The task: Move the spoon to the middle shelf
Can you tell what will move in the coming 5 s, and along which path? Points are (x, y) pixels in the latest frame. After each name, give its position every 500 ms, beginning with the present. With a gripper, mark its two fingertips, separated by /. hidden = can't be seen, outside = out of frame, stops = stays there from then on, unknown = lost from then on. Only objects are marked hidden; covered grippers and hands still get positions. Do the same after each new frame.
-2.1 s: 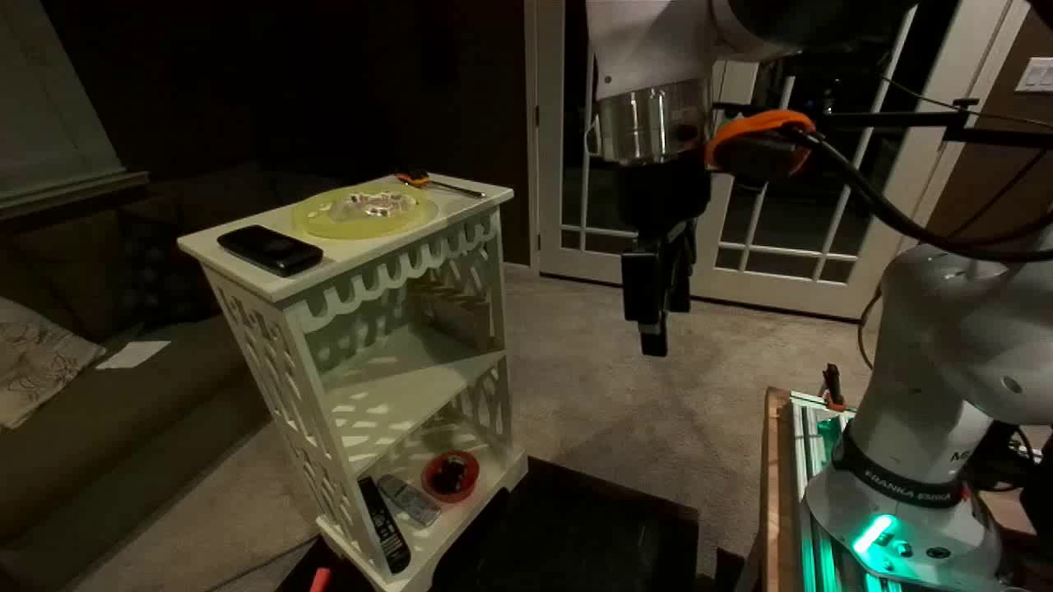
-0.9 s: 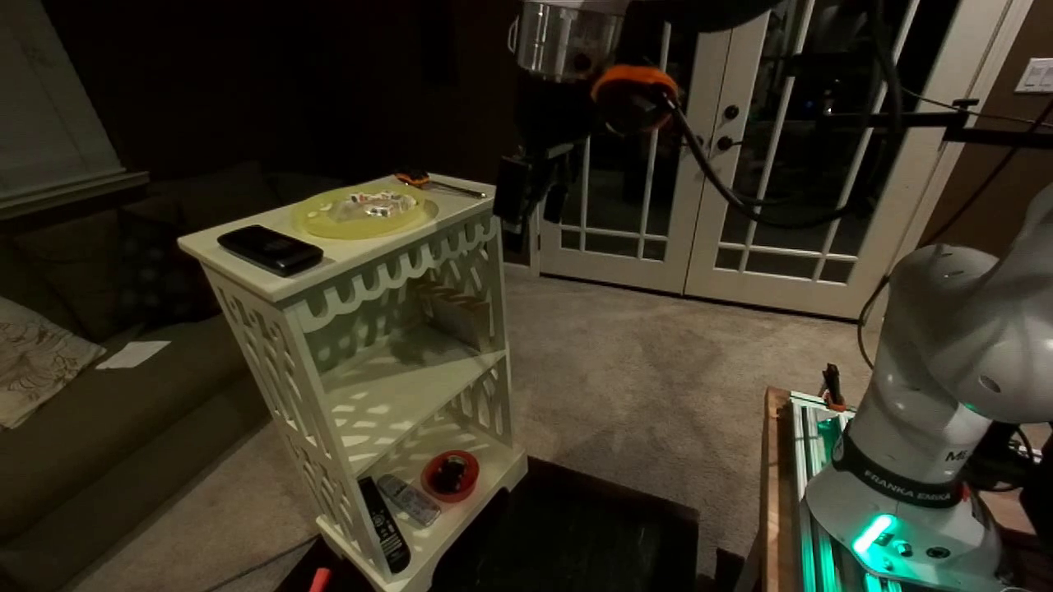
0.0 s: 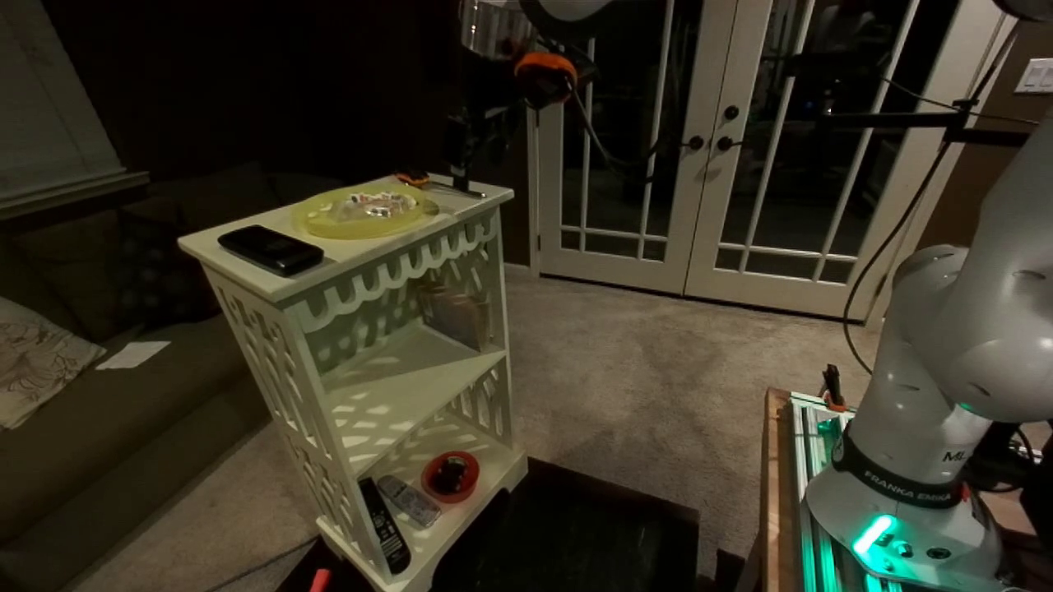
gripper: (495, 164)/(462, 186) (480, 160)/(446, 179) (454, 167)/(423, 183) (453, 161)/(428, 174) (455, 168)/(437, 179) (453, 177)/(439, 185) (448, 185)/(442, 189) (447, 186)/(444, 187) (449, 186)/(447, 188) (451, 179)/(448, 180) (450, 178)/(447, 179)

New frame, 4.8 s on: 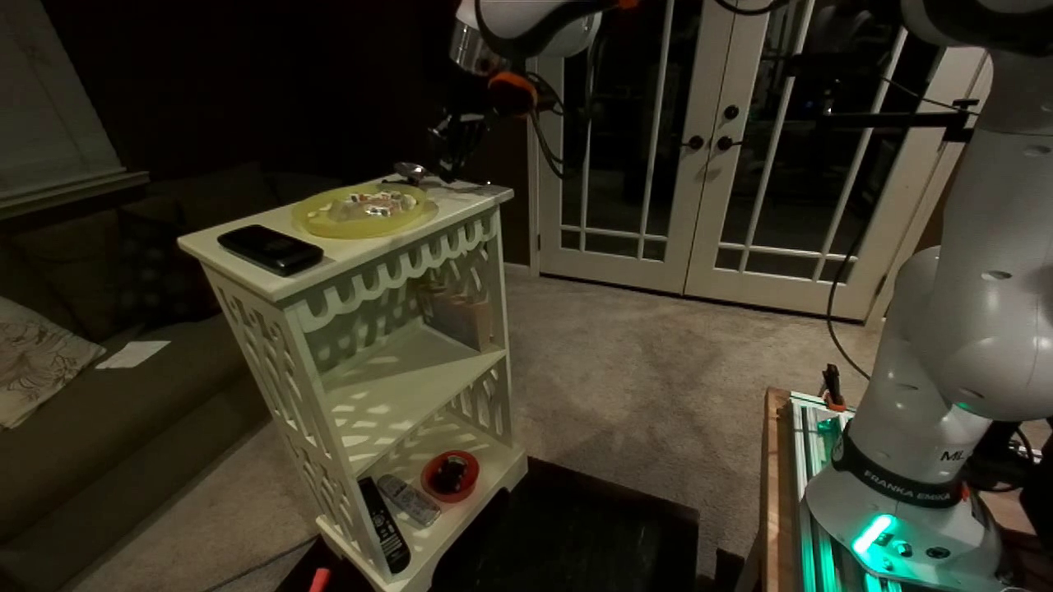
metal spoon: (441, 176) (437, 168) (449, 174) (478, 183) (491, 216) (495, 255) (515, 293) (523, 311) (532, 323) (517, 330) (509, 352)
gripper: (451, 178)/(447, 179) (449, 169)/(446, 169) (463, 176)/(461, 176) (498, 185)/(498, 184) (514, 212)/(515, 211) (523, 243)/(525, 242) (539, 287)/(541, 287) (543, 312)/(543, 313) (553, 327)/(553, 328) (533, 330)/(532, 332) (520, 362)/(518, 364)

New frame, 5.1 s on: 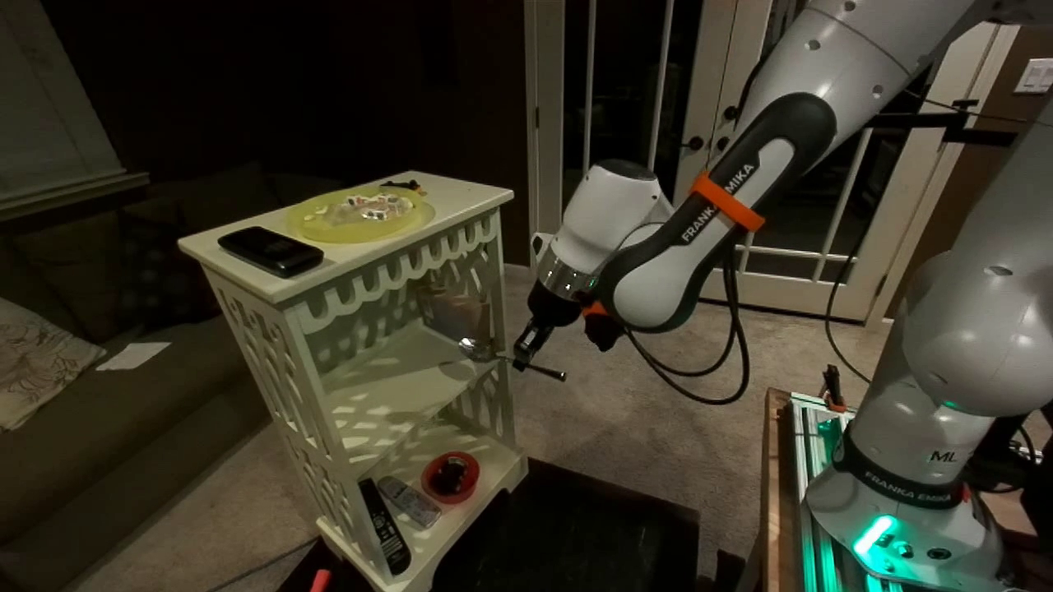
metal spoon: (507, 359) (468, 349) (438, 349) (427, 358) (418, 369) (410, 378) (404, 376) stops
gripper: (519, 362)/(517, 365) (483, 356)/(480, 358) (445, 351)/(442, 354) (443, 353)/(440, 356) (436, 365)/(432, 367) (421, 381)/(417, 383) (408, 381)/(404, 382) (406, 375)/(394, 380) (411, 343)/(380, 355) (426, 329)/(396, 343) (436, 331)/(418, 351)

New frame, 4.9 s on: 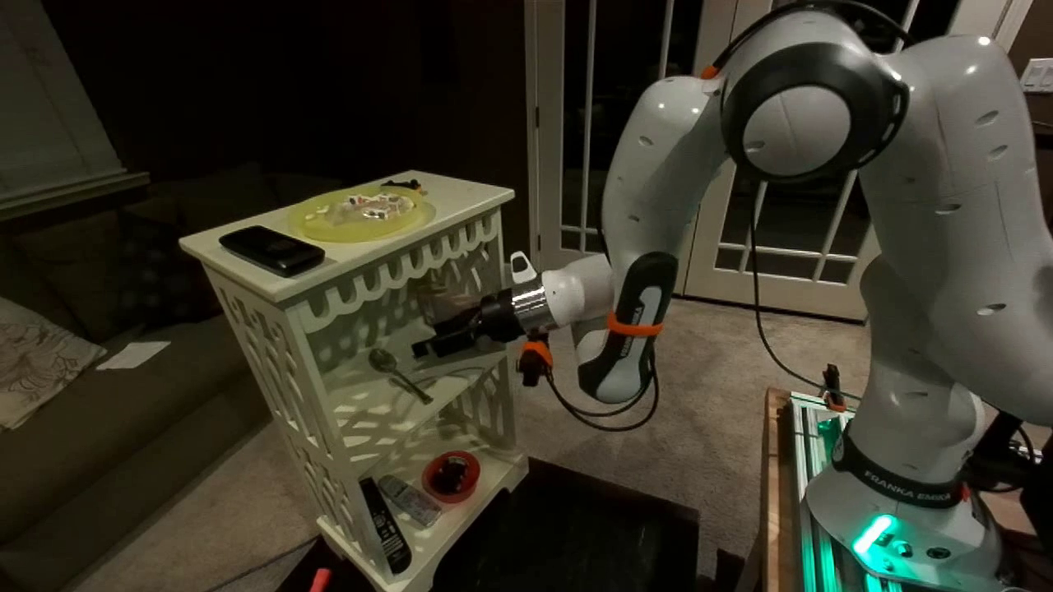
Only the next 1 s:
gripper: (434, 333)/(415, 352) (477, 293)/(458, 310) (522, 261)/(505, 287)

